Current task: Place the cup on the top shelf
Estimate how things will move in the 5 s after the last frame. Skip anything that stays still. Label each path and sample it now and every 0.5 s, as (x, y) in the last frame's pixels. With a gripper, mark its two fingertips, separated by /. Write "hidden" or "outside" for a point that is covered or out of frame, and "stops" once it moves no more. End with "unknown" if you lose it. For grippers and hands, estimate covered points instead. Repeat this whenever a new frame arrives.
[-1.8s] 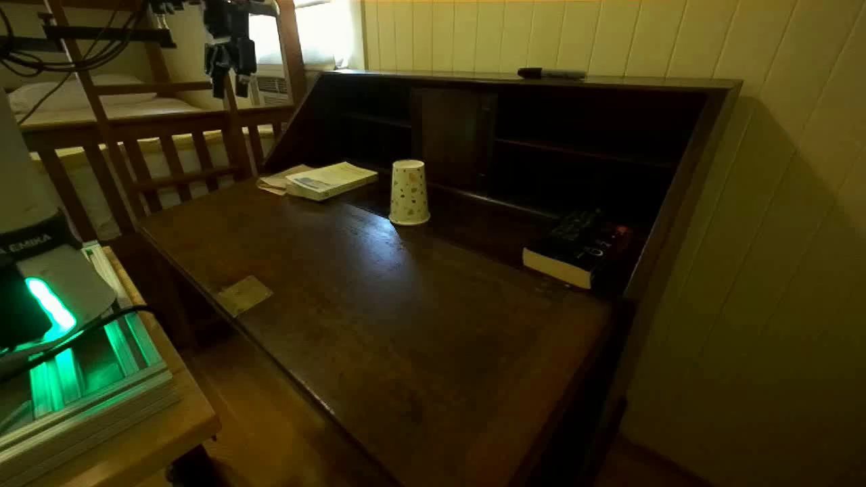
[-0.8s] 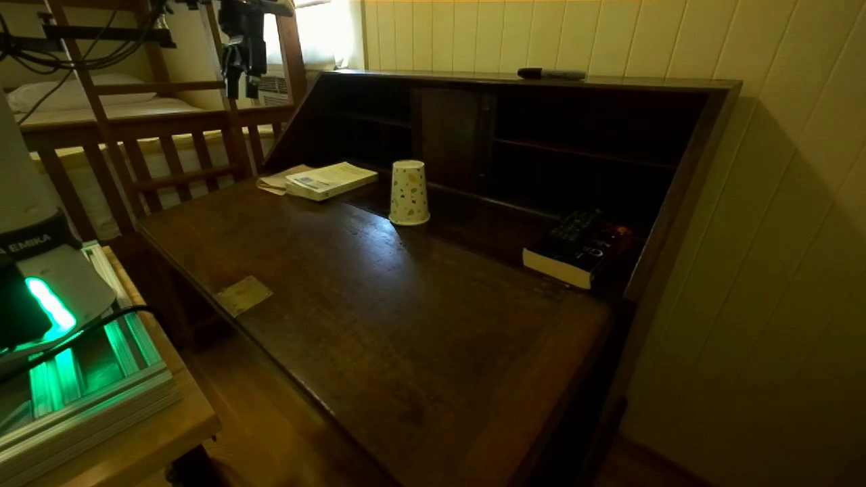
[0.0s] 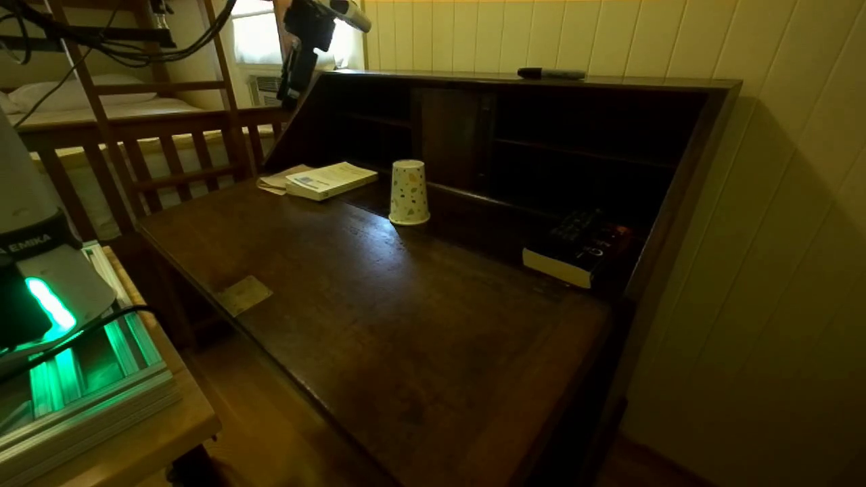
gripper: (293, 110)/(289, 101) (331, 109)/(330, 100) (354, 114)/(352, 106) (357, 119)/(354, 110) (388, 133)/(388, 123) (405, 145)/(407, 131) (414, 148)/(413, 134) (418, 155)/(414, 141) (420, 163)/(415, 149) (421, 167)/(417, 151) (417, 171)/(414, 156)

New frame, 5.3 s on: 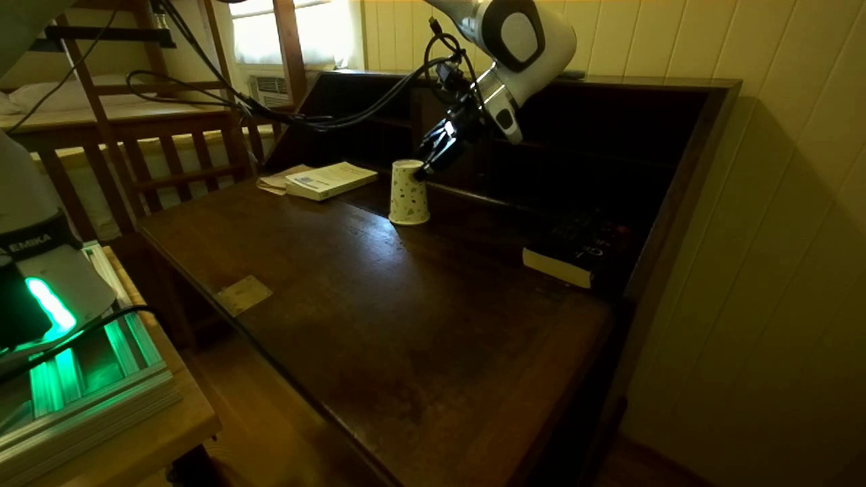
patterned paper cup: (409, 192) (409, 192) (409, 192) (409, 192) (409, 192) (410, 192) (408, 190) (408, 186) (407, 172) (409, 153) (414, 133)
gripper: (415, 174)/(414, 158) (413, 174)/(414, 159) (406, 170)/(409, 156) (407, 169)/(410, 156) (413, 170)/(415, 157) (415, 171)/(416, 159) (414, 172)/(414, 164) (413, 169)/(412, 162) (411, 152)/(409, 148) (408, 128)/(406, 126) (411, 106)/(409, 104)

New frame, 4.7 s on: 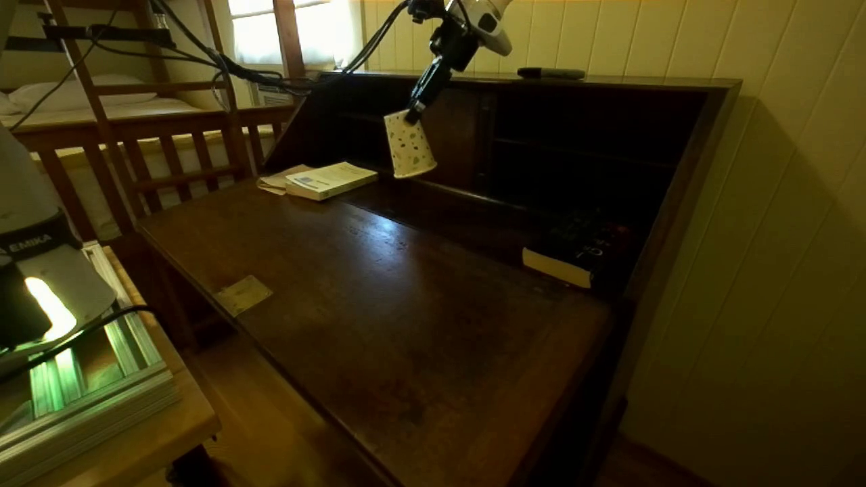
patterned paper cup: (410, 145) (417, 122) (424, 109) (430, 98) (444, 83) (460, 67) (461, 64) (452, 66) (439, 62) (434, 53) (436, 44)
gripper: (409, 120)/(407, 118) (412, 95)/(408, 94) (403, 86)/(399, 86) (411, 77)/(407, 76) (438, 59)/(430, 58) (450, 45)/(440, 44) (456, 35)/(445, 35) (443, 40)/(432, 40) (429, 40)/(419, 39) (422, 25)/(412, 24) (428, 10)/(416, 9)

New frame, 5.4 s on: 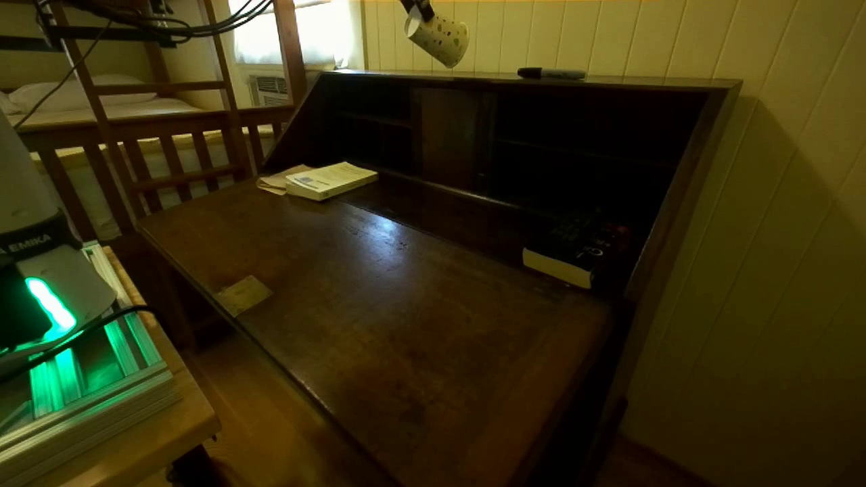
patterned paper cup: (438, 38) (439, 44) (441, 47) (442, 47) (445, 49) (447, 53) (447, 55) (448, 57) (452, 49) (457, 40) (464, 36)
gripper: (429, 19)/(416, 15) (431, 36)/(418, 31) (432, 26)/(418, 21) (434, 27)/(420, 21) (439, 35)/(424, 27) (436, 52)/(423, 43) (436, 54)/(423, 44) (436, 61)/(424, 51) (439, 56)/(427, 47) (445, 38)/(431, 32) (450, 46)/(436, 42)

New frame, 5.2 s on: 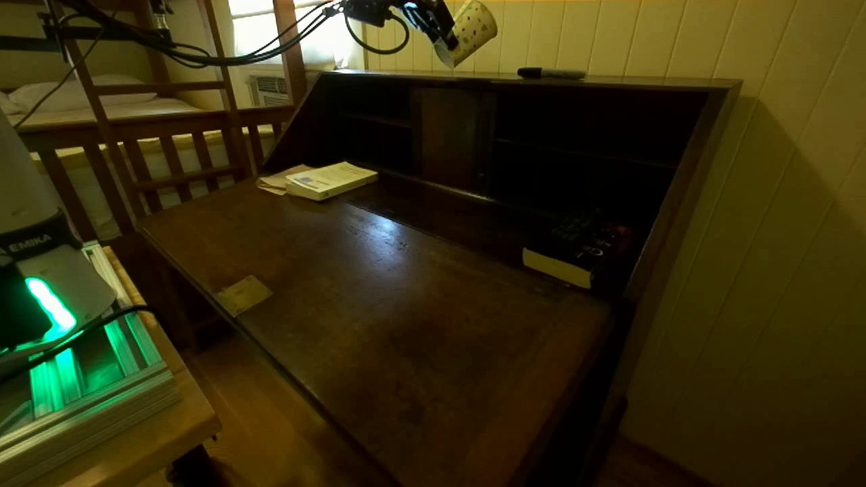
patterned paper cup: (467, 34) (474, 31) (480, 37) (481, 41) stops
gripper: (453, 45)/(439, 42) (461, 44)/(447, 42) (467, 54)/(454, 51) (471, 56)/(458, 53) (471, 75)/(458, 71) (473, 72)/(460, 68) (469, 72)/(457, 67) (465, 67)/(453, 61) (450, 81)/(439, 74) (411, 63)/(396, 54) (388, 56)/(376, 50)

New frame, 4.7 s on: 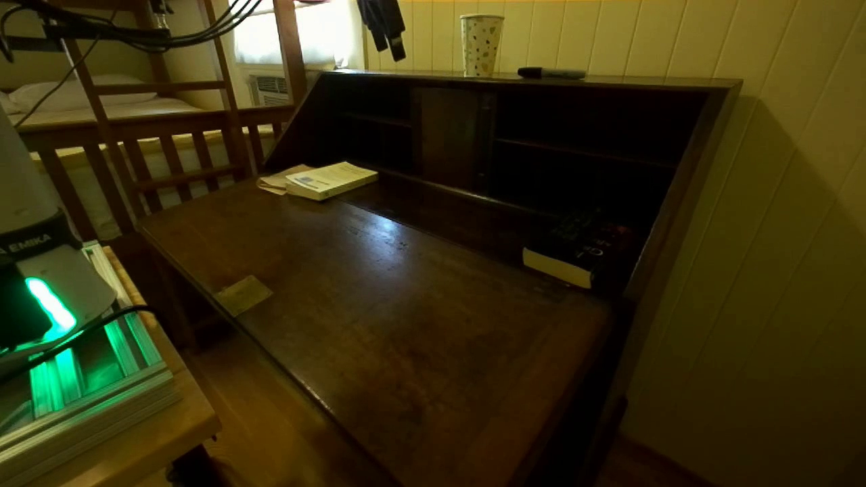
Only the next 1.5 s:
gripper: (400, 60)/(386, 51) (383, 57)/(372, 51) (371, 53)/(360, 50) (369, 47)/(354, 48)

